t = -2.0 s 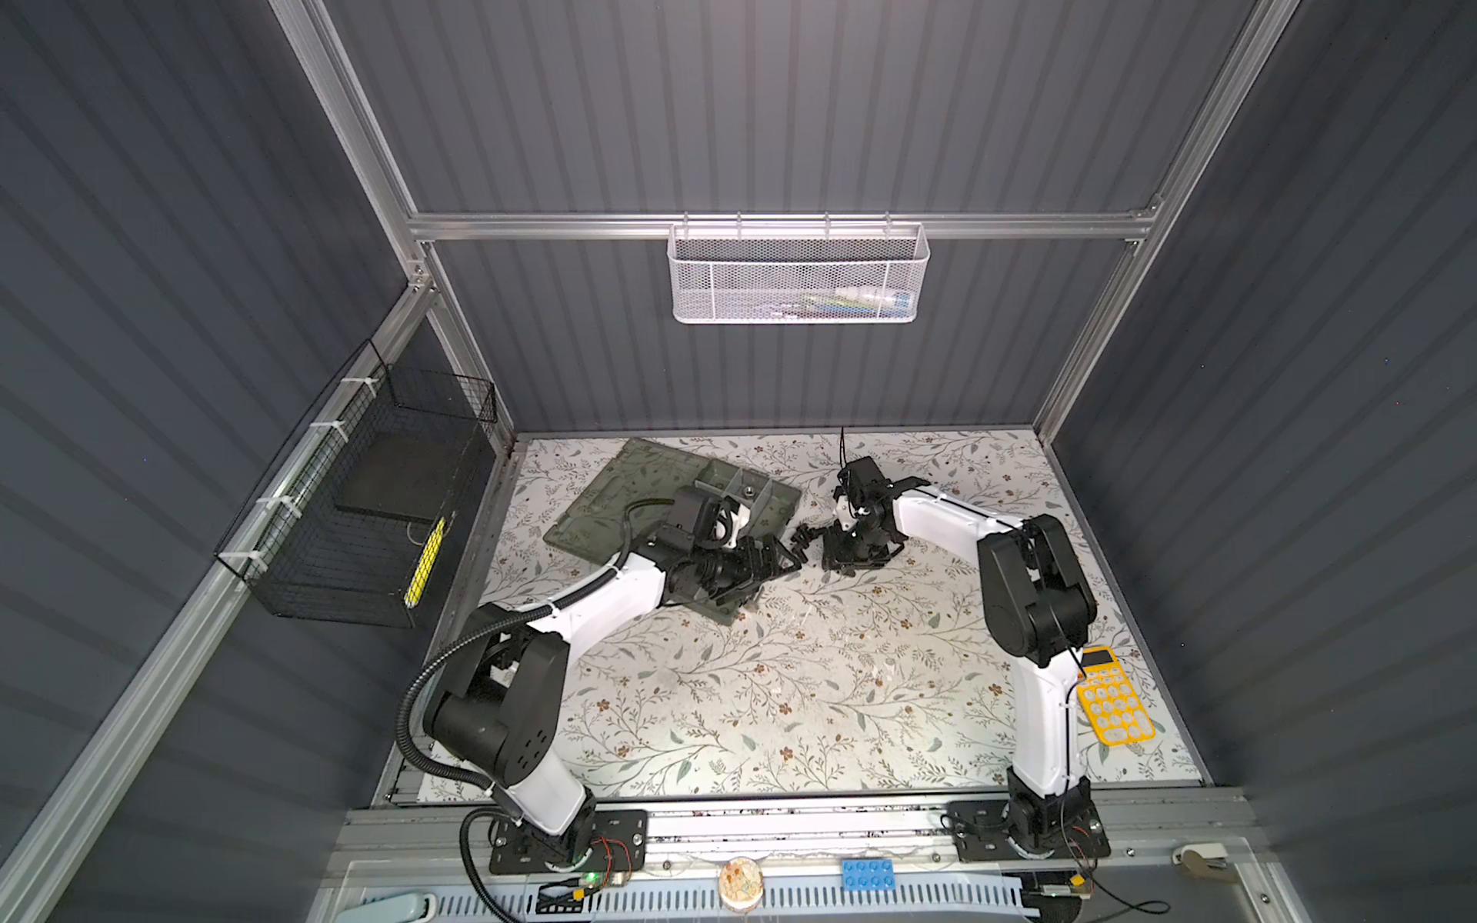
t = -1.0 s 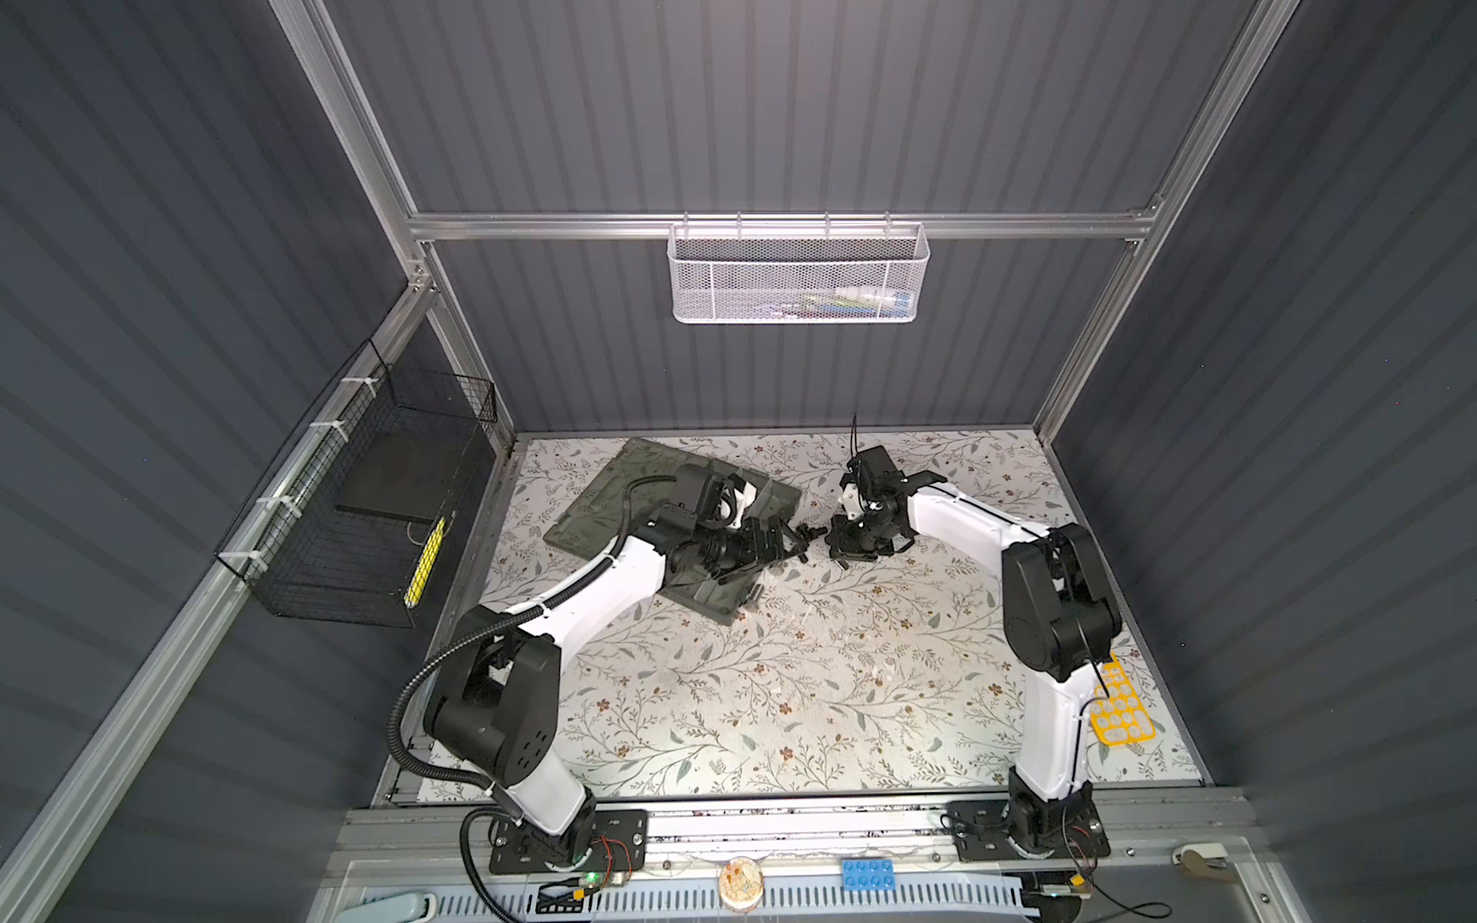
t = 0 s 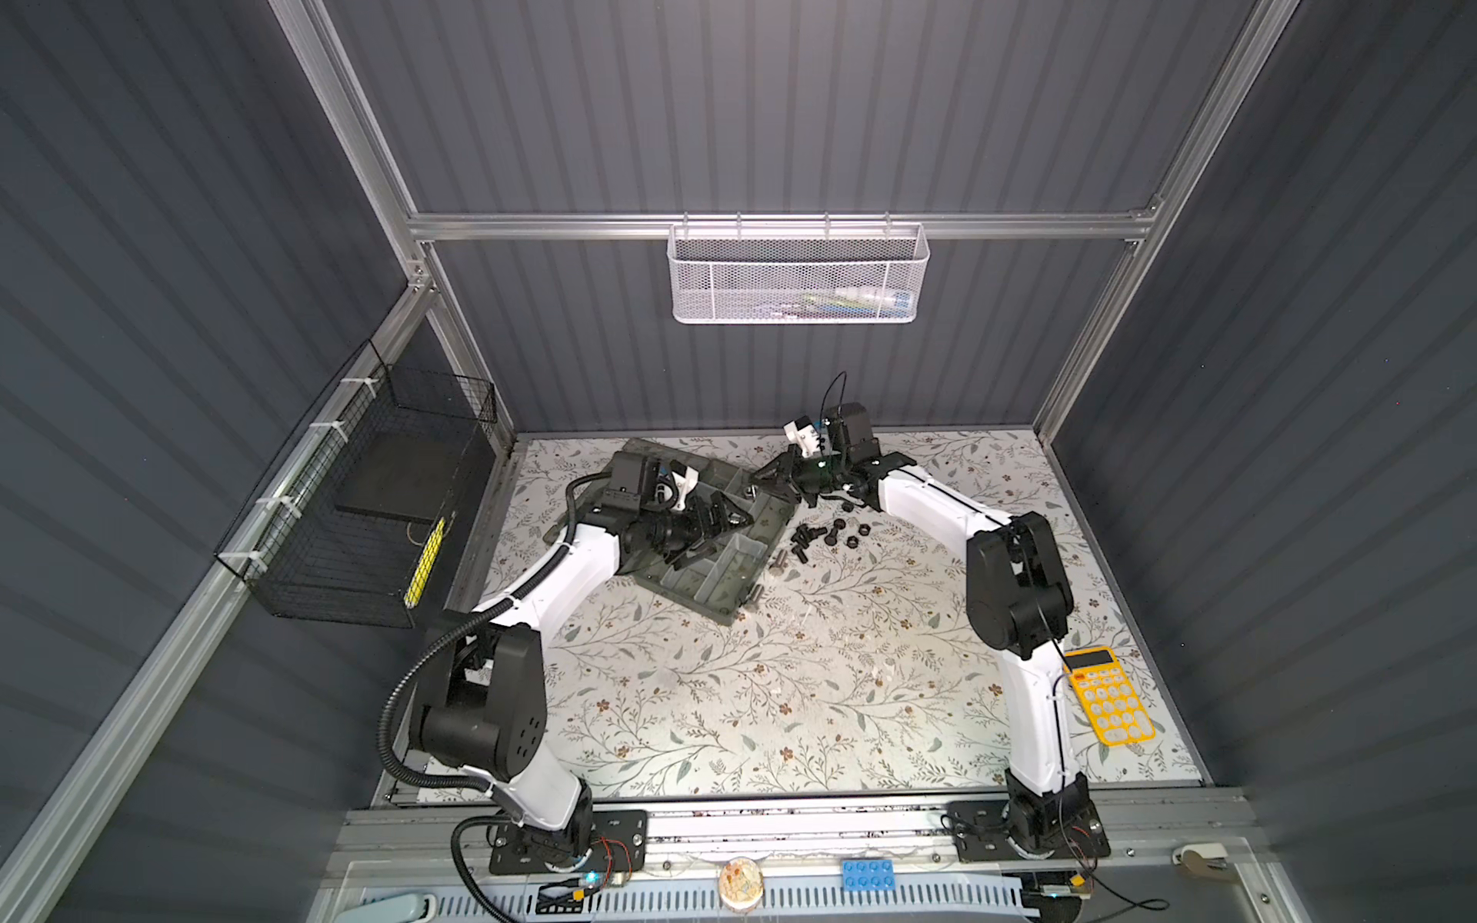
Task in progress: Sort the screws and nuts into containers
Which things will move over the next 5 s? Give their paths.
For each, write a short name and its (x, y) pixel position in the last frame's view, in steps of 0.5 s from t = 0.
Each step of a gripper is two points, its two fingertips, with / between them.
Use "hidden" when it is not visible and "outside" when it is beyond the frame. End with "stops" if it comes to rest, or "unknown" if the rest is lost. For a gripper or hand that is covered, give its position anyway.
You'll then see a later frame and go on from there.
silver nut: (755, 480) (727, 491) (722, 505) (722, 508) (727, 512) (731, 516) hidden hidden (732, 517) stops
robot's left gripper: (717, 547)/(752, 521) (703, 556)/(734, 526) (697, 557)/(727, 527) (695, 560)/(725, 530) (694, 560)/(725, 531) (694, 562)/(725, 532) (736, 575)/(779, 558) (769, 601)/(815, 609) (756, 596)/(794, 614) (752, 601)/(785, 620) (765, 610)/(790, 624)
robot's right gripper: (750, 480)/(754, 485) (722, 491)/(726, 496) (718, 503)/(724, 509) (717, 503)/(726, 512) (720, 496)/(734, 508) (737, 483)/(761, 500) (788, 516)/(825, 534) (887, 553)/(922, 583) (905, 544)/(938, 576) stops

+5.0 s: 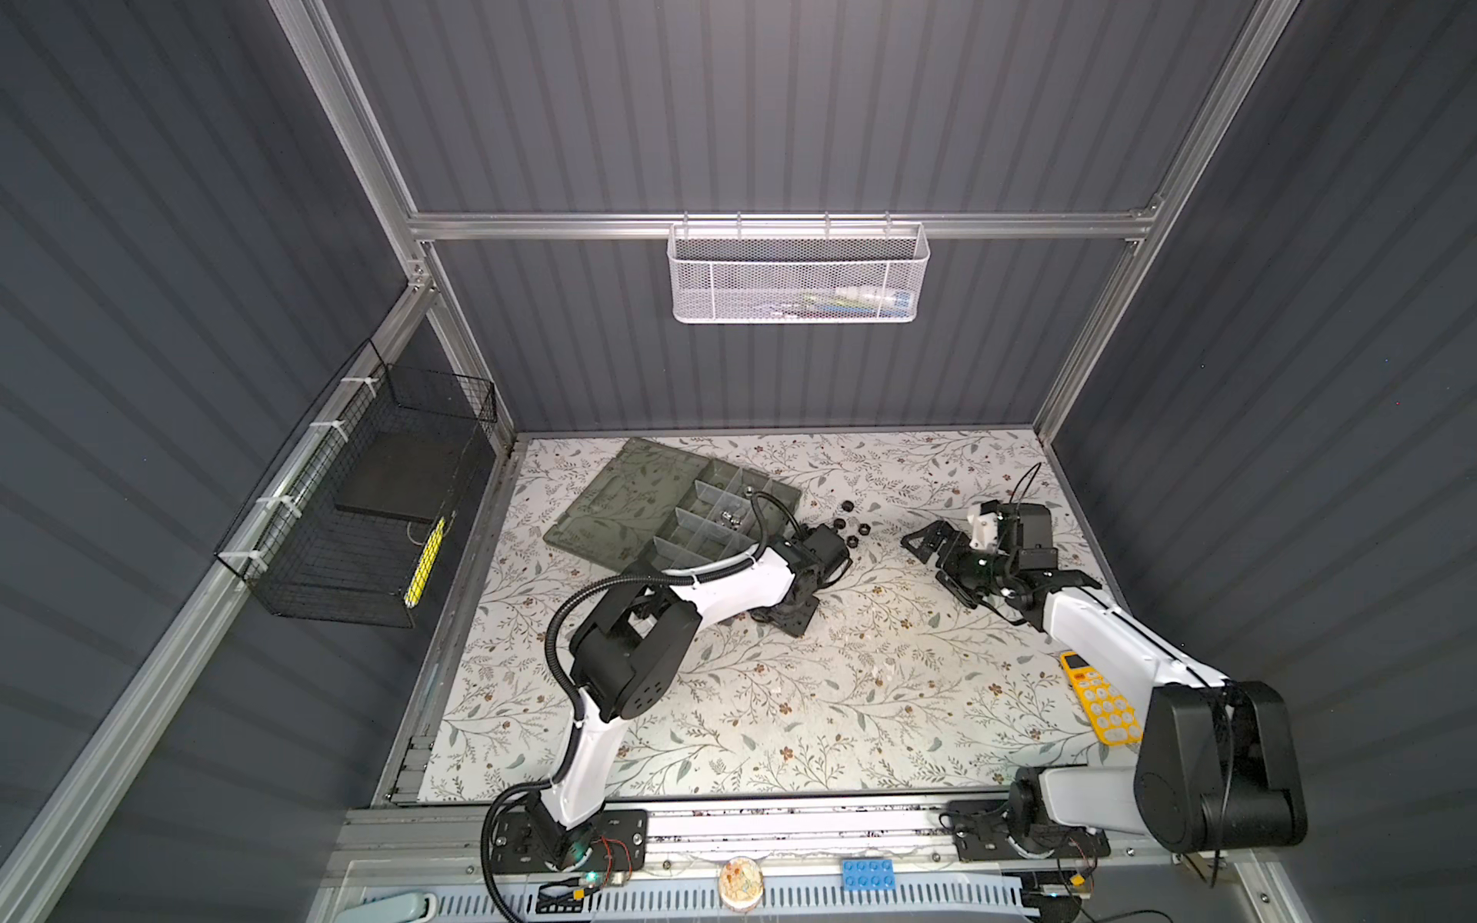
robot's left gripper: (765, 610)/(790, 624) (777, 612)/(789, 619) (781, 615)/(788, 619) (785, 617)/(792, 621) (789, 607)/(796, 610) (775, 523)/(783, 524) (763, 486)/(770, 486) (768, 500)/(774, 500) (765, 524)/(775, 524) (758, 515)/(784, 515) (746, 501)/(795, 501)
robot's right gripper: (904, 541)/(937, 575) (903, 540)/(935, 572) (904, 543)/(935, 575) (900, 543)/(932, 574) (892, 535)/(924, 564) (848, 528)/(880, 549) (821, 533)/(852, 553) (819, 533)/(849, 553) (807, 536)/(838, 557) stops

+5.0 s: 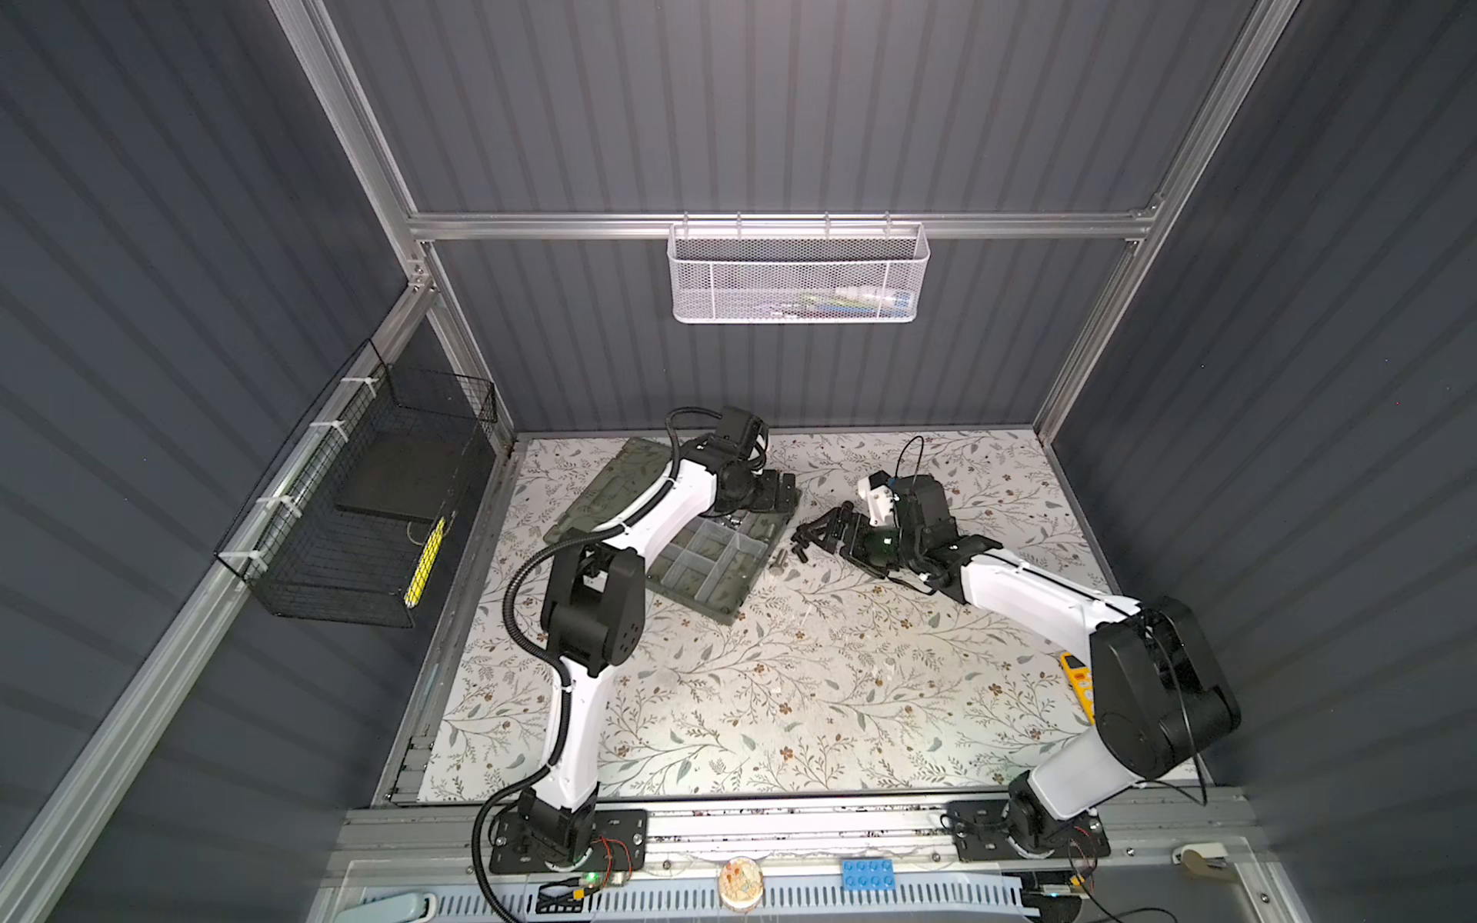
robot's left gripper: (746, 501)/(795, 502) (714, 508)/(764, 506) (697, 536)/(743, 529) (709, 532)/(751, 522) (709, 552)/(750, 540) stops
robot's right gripper: (804, 532)/(839, 551) (804, 533)/(847, 550) (782, 546)/(824, 557) (781, 554)/(816, 562) (774, 555)/(800, 561) (778, 560)/(798, 564) (795, 578)/(812, 582) (808, 582)/(817, 583) (847, 576)/(855, 578) (857, 574)/(864, 577) (846, 570)/(853, 573)

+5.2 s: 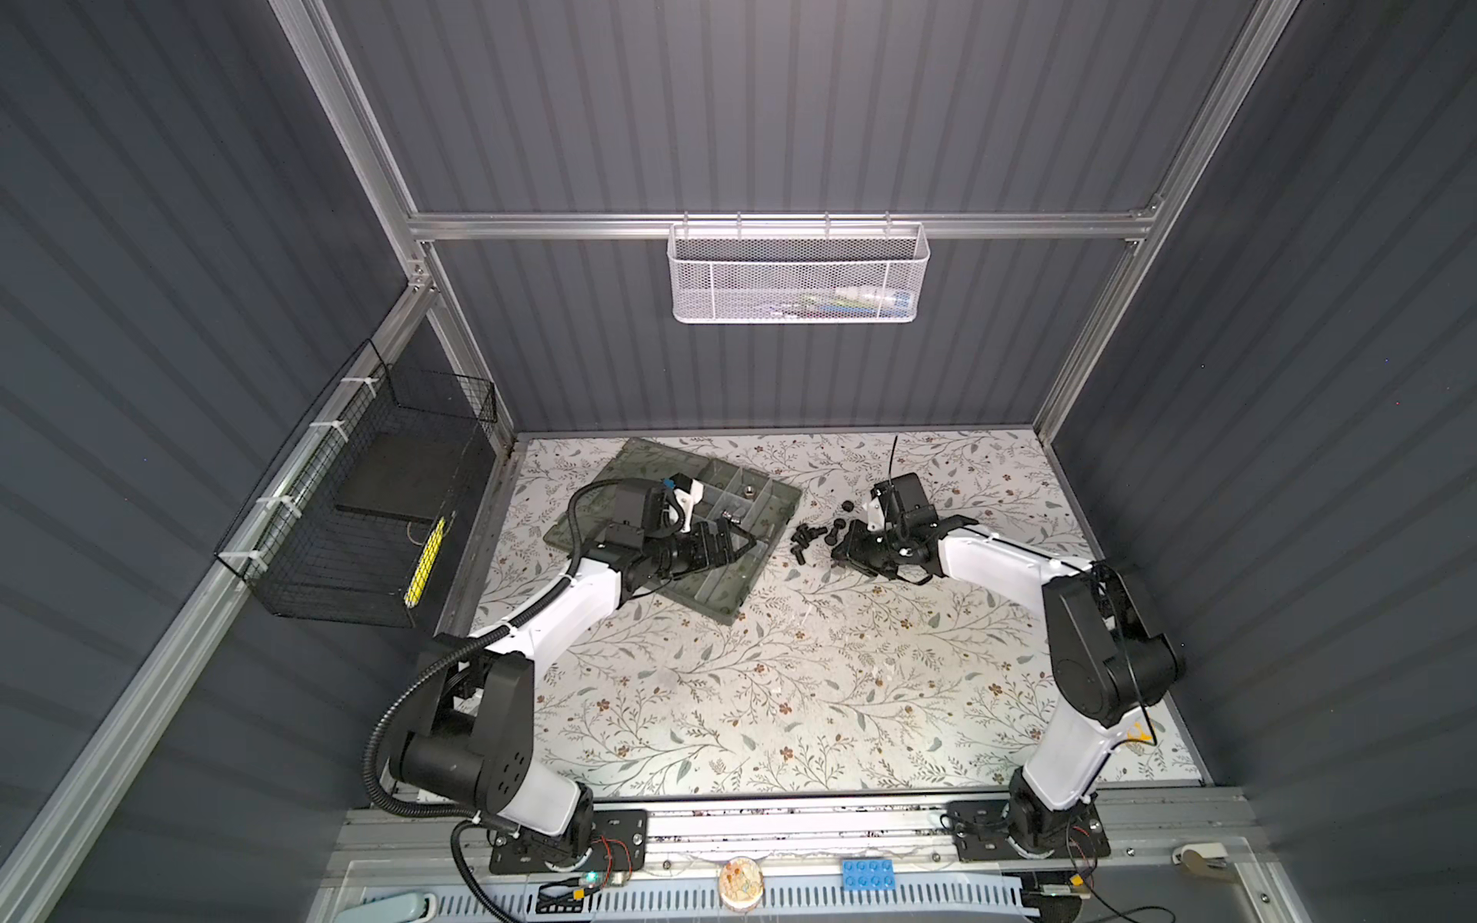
robot's left gripper: (716, 555)/(755, 542) (718, 539)/(757, 526) (716, 533)/(756, 519) (718, 537)/(758, 522) (720, 536)/(760, 520) (719, 538)/(758, 522) (713, 537)/(753, 522) (749, 552)/(796, 546) (781, 560)/(830, 559) (798, 570)/(835, 572) (793, 563)/(819, 565)
robot's right gripper: (833, 555)/(840, 558) (800, 500)/(805, 505) (779, 486)/(784, 491) (763, 495)/(768, 499) (761, 506)/(766, 509) (759, 501)/(769, 508) (772, 489)/(789, 499) (813, 523)/(850, 544) (879, 556)/(918, 581) stops

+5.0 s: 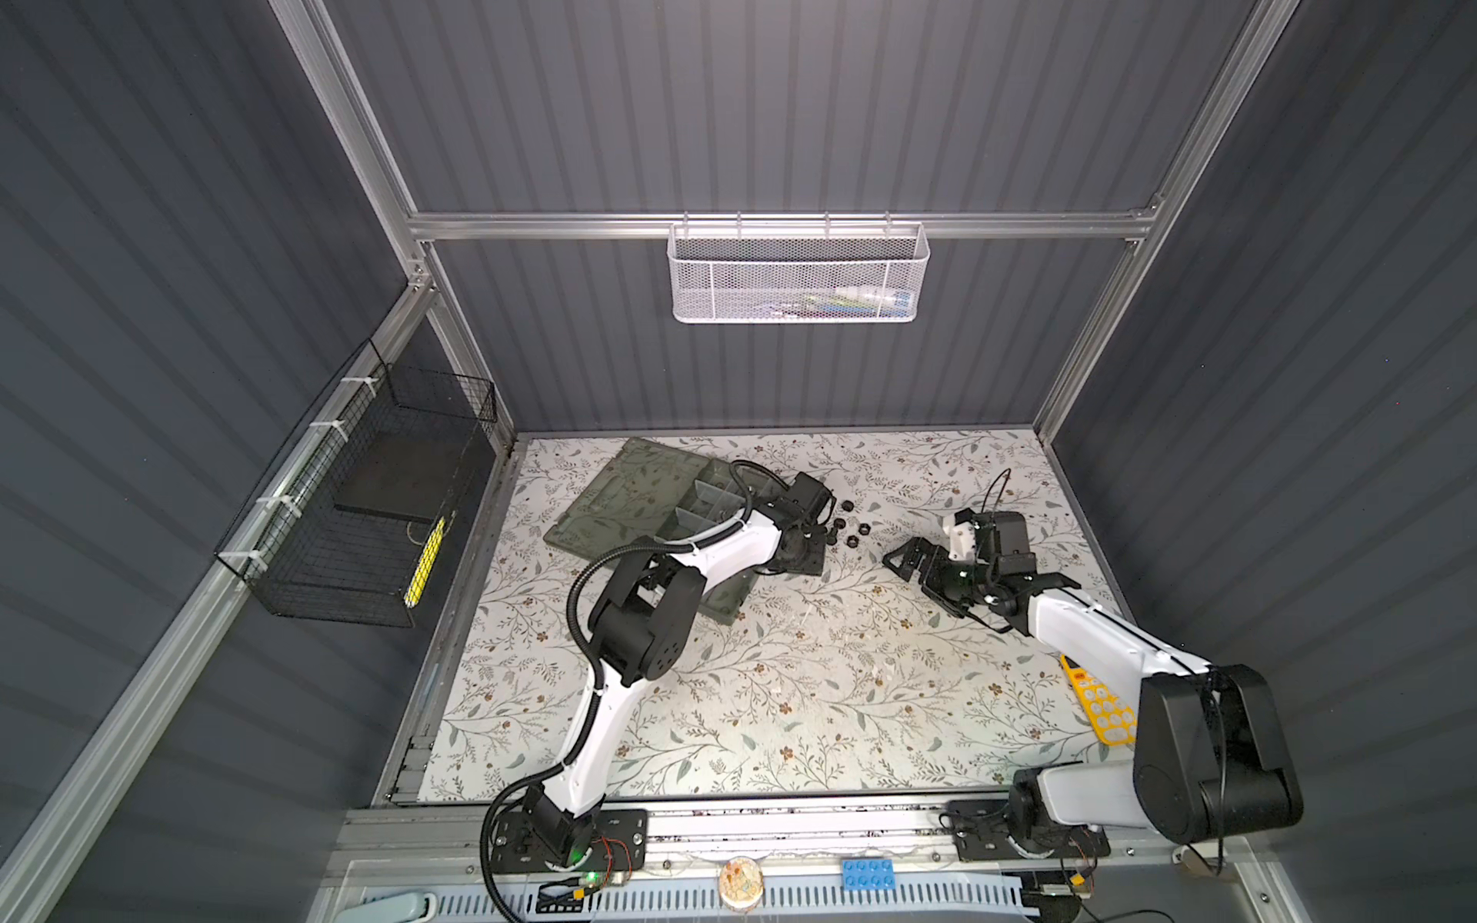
robot's left gripper: (793, 563)/(819, 565) (796, 560)/(811, 562) (801, 561)/(809, 563) (800, 564)/(806, 566) (805, 557)/(812, 559) (774, 556)/(782, 558) (734, 573)/(741, 574) (728, 594)/(735, 595) (719, 594)/(737, 597) (711, 579)/(749, 585) (706, 555)/(761, 562)
robot's right gripper: (886, 560)/(922, 587) (880, 563)/(915, 589) (879, 562)/(912, 588) (877, 562)/(910, 589) (872, 565)/(906, 590) (838, 555)/(875, 572) (824, 563)/(861, 578) (823, 563)/(861, 578) (823, 563)/(861, 578) (824, 562)/(862, 577) (838, 558)/(877, 574)

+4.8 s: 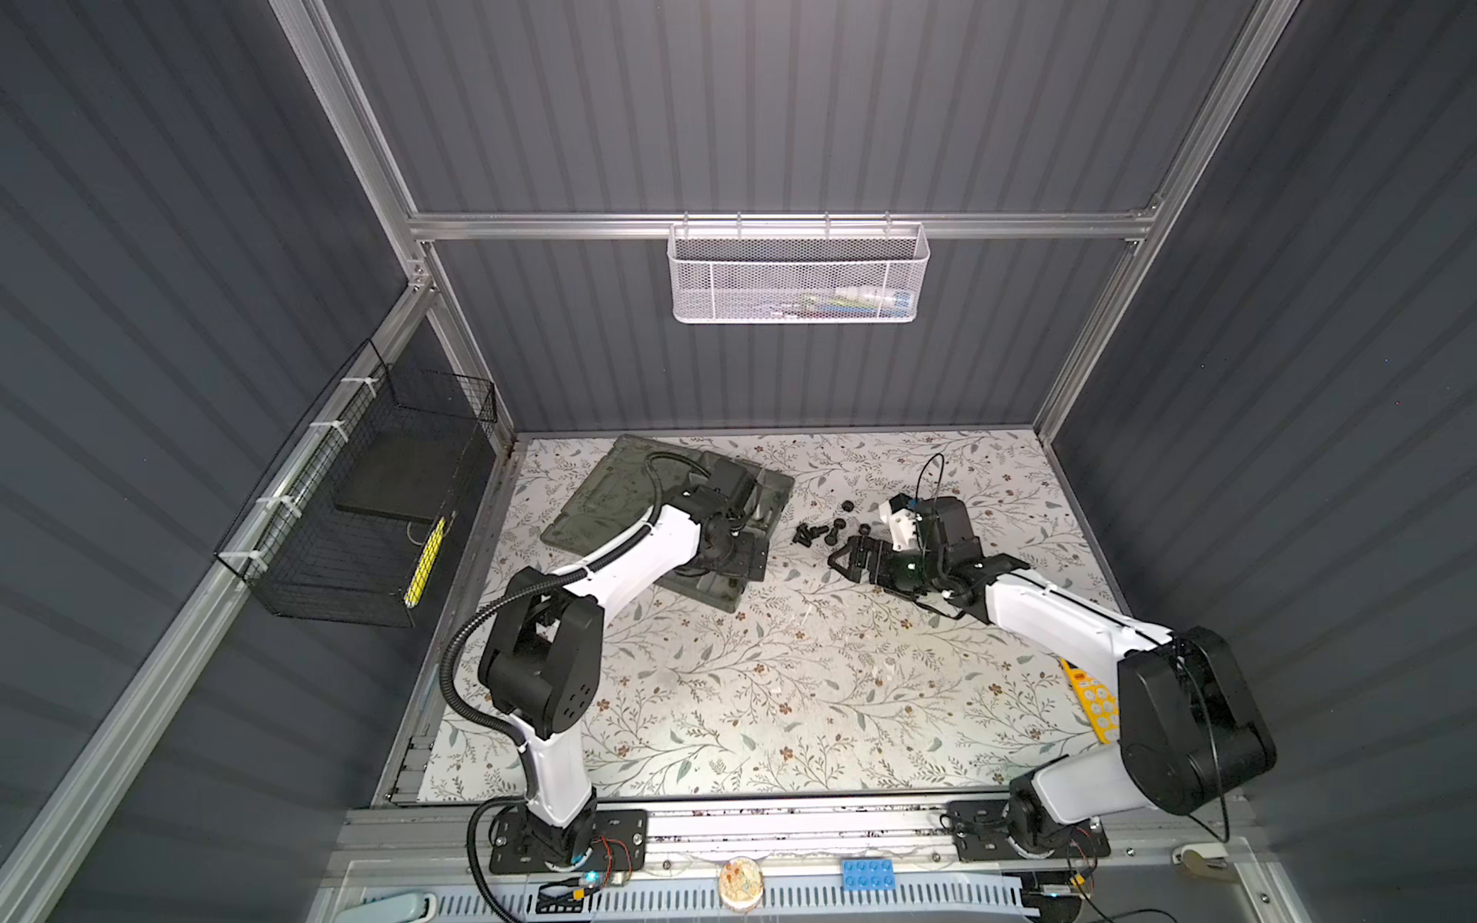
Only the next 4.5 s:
robot's left gripper: (704, 562)/(759, 570) (706, 550)/(761, 557) (738, 546)/(791, 540) (744, 567)/(791, 552) (744, 568)/(790, 552) (741, 569)/(788, 553) (741, 569)/(788, 554) (741, 571)/(787, 555) (740, 570)/(787, 554) (728, 558)/(775, 541)
robot's right gripper: (831, 560)/(869, 575) (844, 554)/(883, 571) (839, 531)/(877, 542) (795, 532)/(822, 534) (795, 546)/(816, 547) (789, 543)/(808, 543) (784, 548)/(799, 548) (790, 549)/(798, 549) (798, 561)/(804, 561) (805, 563)/(811, 563)

